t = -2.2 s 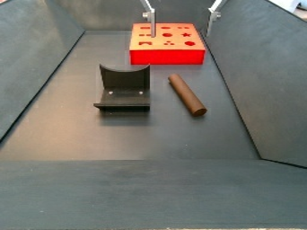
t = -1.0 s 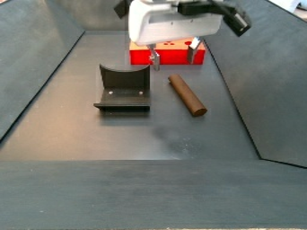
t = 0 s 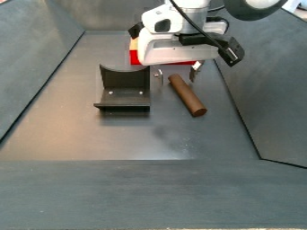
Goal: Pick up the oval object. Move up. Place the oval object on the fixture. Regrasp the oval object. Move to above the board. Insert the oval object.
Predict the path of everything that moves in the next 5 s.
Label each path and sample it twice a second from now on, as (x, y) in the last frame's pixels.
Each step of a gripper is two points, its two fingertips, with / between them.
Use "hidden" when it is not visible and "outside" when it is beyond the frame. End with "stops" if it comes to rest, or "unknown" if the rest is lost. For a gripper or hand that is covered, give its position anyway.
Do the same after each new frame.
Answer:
brown oval peg: (187, 95) (187, 95) (190, 95) (191, 95) (193, 94) (195, 89) (196, 82) (196, 60) (197, 38) (197, 16) (173, 10)
gripper: (162, 84)/(189, 81) (167, 86)/(194, 82) (167, 85)/(194, 82) (174, 84)/(187, 83) (175, 85)/(188, 83) (175, 85)/(188, 83) (177, 73)/(190, 71) (179, 56)/(193, 55) (181, 34)/(196, 34) (176, 11)/(193, 13) outside

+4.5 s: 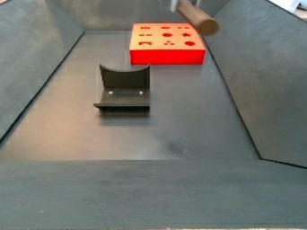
brown oval peg: (197, 16) (173, 10) (150, 3) (134, 17) (129, 26) (128, 29) (127, 32) (128, 50) (127, 69) (127, 73) (127, 73)
gripper: (176, 11)/(193, 13) outside outside (124, 1)/(143, 3) (115, 17)/(133, 18) (117, 15)/(134, 15) (118, 13)/(135, 12) (119, 28)/(135, 28) (120, 53)/(135, 53) (109, 47)/(143, 48) (104, 17)/(142, 18)

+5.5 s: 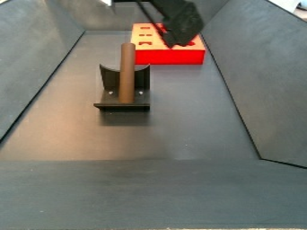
gripper: (115, 10)/(154, 10) (136, 10)/(175, 10) (156, 29)/(191, 31) (158, 48)/(188, 54) (160, 50)/(185, 56) (162, 54)/(180, 54) (167, 56)/(174, 47) (172, 60)/(172, 46) (173, 60)/(174, 46) (166, 58)/(169, 44) (150, 58)/(150, 44)

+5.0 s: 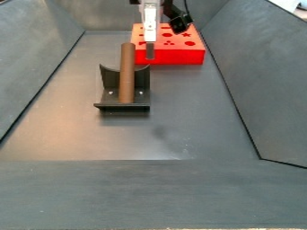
brown oval peg: (127, 73) (127, 73) (125, 68) (121, 57) (110, 27) (100, 9) (94, 3) hidden hidden hidden hidden
gripper: (150, 58)/(150, 44) (139, 59)/(136, 45) (130, 59)/(125, 45) (122, 43)/(120, 36) (110, 12)/(107, 1) outside outside outside outside outside outside

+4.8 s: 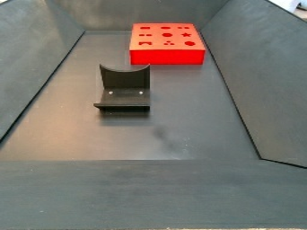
brown oval peg: hidden hidden hidden (169, 0) (171, 0) (172, 1) (172, 1) (169, 2) (167, 4) (167, 6) (166, 8)

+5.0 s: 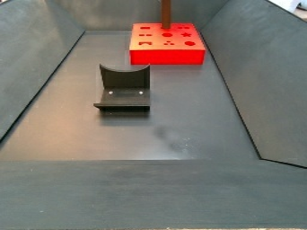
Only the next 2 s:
brown oval peg: (166, 8) (163, 8) (164, 10) (165, 14) (166, 19)
gripper: outside outside outside outside outside/(167, 3)

